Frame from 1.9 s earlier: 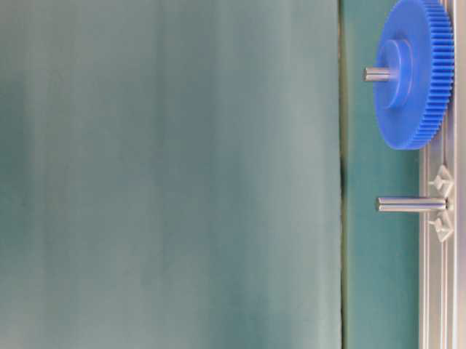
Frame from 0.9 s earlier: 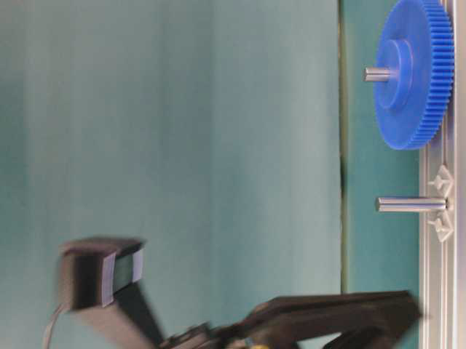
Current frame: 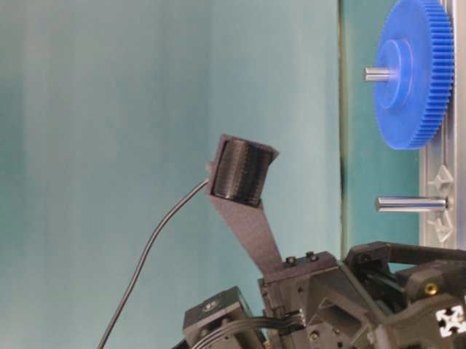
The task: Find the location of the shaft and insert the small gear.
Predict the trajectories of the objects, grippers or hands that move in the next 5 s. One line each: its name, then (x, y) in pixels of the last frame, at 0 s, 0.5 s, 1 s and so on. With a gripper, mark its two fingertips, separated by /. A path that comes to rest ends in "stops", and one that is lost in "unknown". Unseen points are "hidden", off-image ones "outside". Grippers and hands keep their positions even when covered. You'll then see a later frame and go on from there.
small blue gear: hidden hidden hidden hidden hidden (370, 238) (360, 220) (376, 210) (375, 207) stops
black robot gripper: outside outside outside outside outside (360, 237)/(345, 223) (355, 220)/(341, 207) (374, 208)/(360, 197) (373, 203)/(360, 193) (372, 198)/(360, 188) (372, 197)/(361, 191)

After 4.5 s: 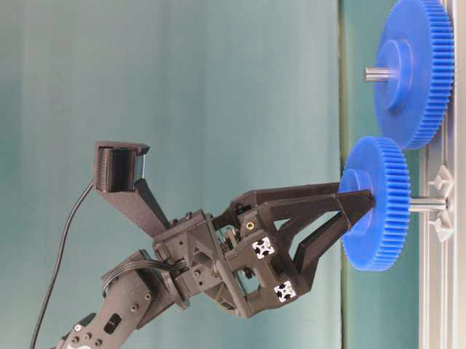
small blue gear: (374, 204) (374, 204) (374, 204) (374, 204) (373, 204) (374, 204) (375, 204) (376, 203) (410, 204) stops
black robot gripper: (372, 198)/(360, 188) (372, 197)/(361, 191) (357, 196)/(345, 192) (312, 198)/(299, 195) (345, 211)/(342, 208) (344, 199)/(341, 195) (333, 188)/(330, 185) (355, 176)/(352, 173) (318, 194)/(315, 190) (284, 222)/(281, 217) (261, 261)/(257, 256)

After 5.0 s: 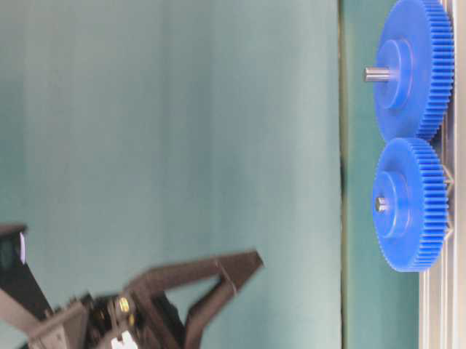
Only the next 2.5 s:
black robot gripper: (261, 260)/(258, 255) (252, 276)/(248, 270) (244, 292)/(237, 285) (237, 305)/(230, 297) (240, 305)/(232, 297) (242, 305)/(235, 297)

